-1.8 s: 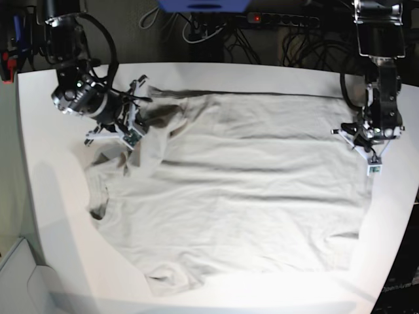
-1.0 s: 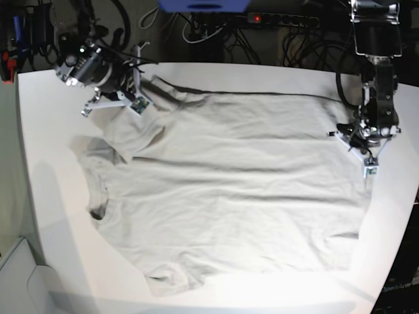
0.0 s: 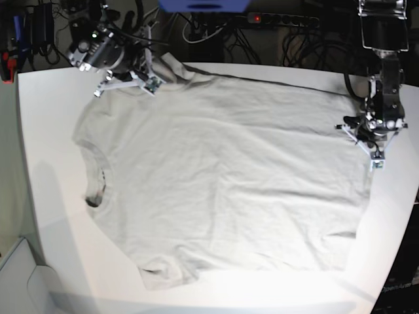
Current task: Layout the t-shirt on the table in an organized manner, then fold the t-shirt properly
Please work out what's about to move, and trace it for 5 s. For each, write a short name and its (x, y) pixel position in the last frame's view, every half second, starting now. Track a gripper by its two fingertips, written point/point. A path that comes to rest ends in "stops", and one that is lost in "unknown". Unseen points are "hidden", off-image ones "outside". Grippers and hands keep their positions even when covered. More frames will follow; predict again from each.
light grey t-shirt: (223, 175) (223, 174) (223, 173) (223, 174) (224, 174) (223, 176) (221, 177) (221, 177) (222, 180) (222, 184) (222, 188)
robot's left gripper: (361, 134)/(361, 134) (366, 130)/(366, 130) (366, 130)/(366, 130) (366, 129)/(366, 129) (368, 128)/(368, 128) (368, 134)/(367, 134) (368, 142)/(368, 142) (364, 119)/(363, 119) (366, 128)/(366, 128) (369, 142)/(369, 142) (365, 156)/(365, 156)
robot's right gripper: (148, 67)/(146, 69) (125, 70)/(111, 86) (97, 126)/(95, 128) (98, 146)/(98, 146) (102, 161)/(102, 161) (87, 159)/(87, 159) (84, 170)/(84, 170) (88, 172)/(87, 173) (106, 126)/(106, 126) (111, 152)/(111, 152) (97, 172)/(96, 173)

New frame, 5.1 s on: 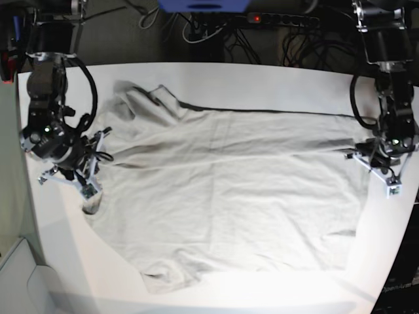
light grey t-shirt: (222, 188) (221, 188) (221, 188) (222, 188) (223, 188) (226, 193) stops
robot's left gripper: (373, 160)/(372, 160) (385, 135)/(360, 137) (385, 129)/(360, 132) (364, 132)/(364, 132) (365, 131)/(365, 131) (378, 163)/(377, 163) (379, 139)/(378, 139) (372, 110)/(350, 111) (368, 107)/(341, 110) (363, 111)/(336, 114) (359, 112)/(336, 115)
robot's right gripper: (97, 168)/(93, 170) (115, 126)/(96, 139) (117, 115)/(99, 128) (121, 115)/(103, 127) (117, 124)/(115, 125) (95, 162)/(93, 163) (87, 174)/(85, 175) (95, 174)/(94, 175) stops

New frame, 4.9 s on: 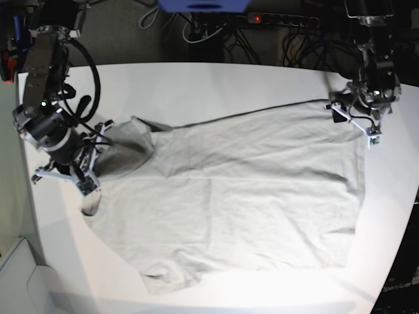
light grey t-shirt: (229, 192) (227, 201) (224, 211) (222, 234) (216, 262) (210, 265) (207, 254) (214, 241) (214, 231) (215, 226) (217, 222)
robot's left gripper: (361, 109)/(336, 112) (345, 119)/(343, 120) (379, 150)/(377, 150) (405, 213)/(404, 214) outside outside outside (390, 288)/(389, 289) (374, 278)/(372, 280) (371, 263)/(370, 264) (365, 265)/(364, 265)
robot's right gripper: (95, 175)/(94, 176) (95, 175)/(94, 176) (85, 183)/(83, 184) (57, 250)/(55, 251) outside outside outside outside outside (100, 309)/(98, 308) (122, 305)/(120, 305)

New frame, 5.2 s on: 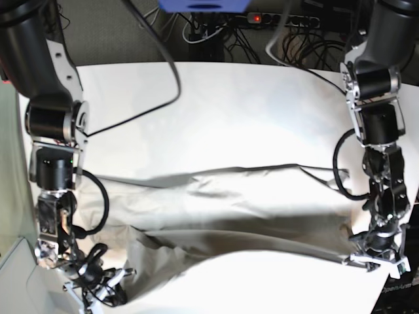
light grey t-shirt: (218, 220) (220, 218) (220, 216) (220, 215) (220, 215) (220, 215) (220, 215) (221, 215) (223, 212) (230, 203) (230, 203)
robot's left gripper: (370, 269)/(369, 270) (396, 258)/(365, 278) (388, 231)/(353, 245) (375, 188)/(342, 199) (358, 173)/(325, 184) (350, 170)/(338, 174) (356, 173)/(336, 179) (348, 177)/(345, 179) (346, 164)/(345, 164) (369, 156)/(367, 157) (369, 159)/(368, 160)
robot's right gripper: (123, 302)/(121, 302) (136, 298)/(117, 302) (122, 253)/(104, 258) (114, 218)/(97, 224) (114, 214)/(97, 220) (114, 214)/(97, 220) (114, 214)/(97, 220) (114, 214)/(97, 220) (112, 193)/(97, 201) (106, 174)/(91, 184) (115, 168)/(100, 178)

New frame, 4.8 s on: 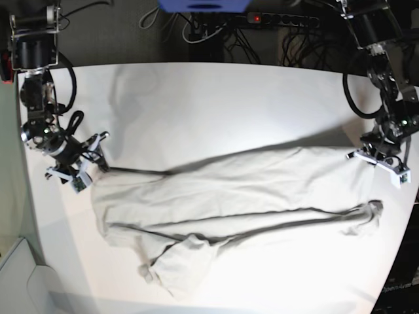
light grey t-shirt: (230, 203) (230, 203) (233, 203) (236, 209) (220, 234) (204, 258) (196, 262) (199, 235) (202, 208) (201, 225) (200, 254)
robot's left gripper: (369, 160)/(368, 160) (369, 159)/(367, 159) (367, 156)/(365, 157) (385, 176)/(384, 176) (411, 240)/(410, 241) (398, 298)/(397, 299) outside (381, 313)/outside (350, 193)/(348, 194) (366, 175)/(365, 175) (390, 284)/(389, 285)
robot's right gripper: (109, 171)/(94, 180) (116, 174)/(101, 182) (122, 182)/(121, 183) (103, 211)/(101, 212) (50, 291)/(48, 291) outside outside outside (58, 236)/(56, 237) (48, 215)/(45, 217) (17, 308)/(14, 308)

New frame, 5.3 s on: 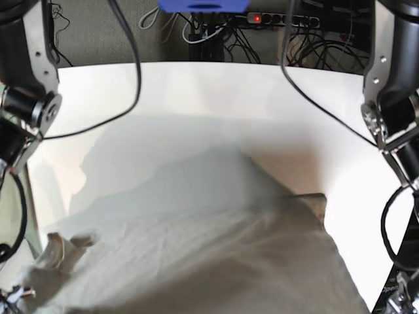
light grey t-shirt: (199, 271) (190, 283) (184, 286) (194, 242) (201, 199) (203, 184) (202, 181) (203, 172) (205, 164) (207, 156) (209, 151)
robot's left gripper: outside outside outside (384, 238)/(384, 239) (355, 164)/(354, 164) (365, 142)/(364, 143) (369, 128)/(368, 129) (369, 111)/(368, 111) (374, 103)/(373, 103) (375, 104)/(374, 104) (381, 100)/(361, 102)
robot's right gripper: outside outside outside (53, 243)/(51, 244) (57, 166)/(55, 167) (57, 123)/(56, 124) (55, 111)/(54, 112) (57, 102)/(55, 103) (52, 85)/(50, 86) (51, 90)/(48, 92) (50, 112)/(37, 120)

